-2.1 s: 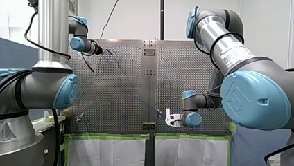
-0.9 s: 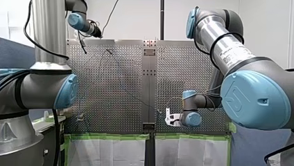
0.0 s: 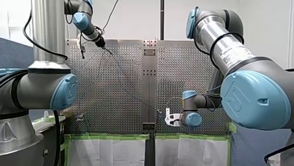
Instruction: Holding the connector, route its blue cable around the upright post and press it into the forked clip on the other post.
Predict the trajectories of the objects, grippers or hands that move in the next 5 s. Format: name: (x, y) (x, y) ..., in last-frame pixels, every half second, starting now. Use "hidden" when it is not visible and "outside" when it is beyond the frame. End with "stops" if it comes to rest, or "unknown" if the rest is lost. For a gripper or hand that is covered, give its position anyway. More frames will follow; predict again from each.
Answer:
robot's left gripper: (103, 46) (103, 46) (103, 46) (106, 44) (114, 48) (116, 54) (112, 53) (116, 57) (118, 58) (119, 65) (117, 69)

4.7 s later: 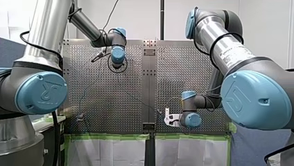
robot's left gripper: (118, 66) (117, 74) (118, 81) (120, 87) (122, 89) (125, 92) (128, 96) (133, 100) (135, 105) stops
robot's right gripper: (175, 120) (175, 121) (174, 120) (174, 120) (174, 120) (173, 120) (172, 120) (172, 120) (172, 120) (169, 120) (169, 119)

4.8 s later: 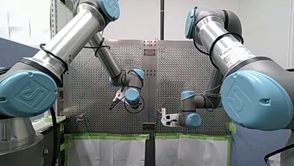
robot's left gripper: (136, 105) (138, 108) (142, 107) (147, 108) (149, 109) (147, 108) (145, 107) (143, 108) (143, 108) (144, 110) (147, 112)
robot's right gripper: (169, 119) (169, 119) (170, 120) (169, 120) (170, 120) (170, 121) (171, 121) (172, 121) (172, 121) (172, 121) (175, 120)

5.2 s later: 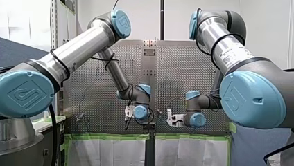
robot's left gripper: (147, 113) (149, 113) (150, 116) (150, 115) (150, 115) (150, 115) (151, 115) (152, 114) (152, 117) (152, 114) (152, 111)
robot's right gripper: (176, 120) (179, 119) (180, 118) (182, 116) (182, 116) (182, 115) (184, 114) (186, 114) (186, 114) (186, 113) (186, 111)

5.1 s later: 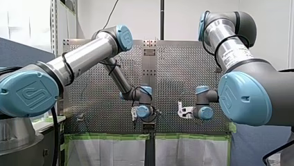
robot's left gripper: (152, 111) (152, 111) (151, 115) (152, 119) (150, 114) (150, 113) (154, 110) (154, 112) (155, 113) (155, 114) (153, 108)

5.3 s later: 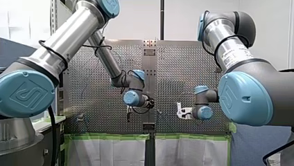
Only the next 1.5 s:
robot's left gripper: (153, 104) (148, 101) (139, 97) (133, 93)

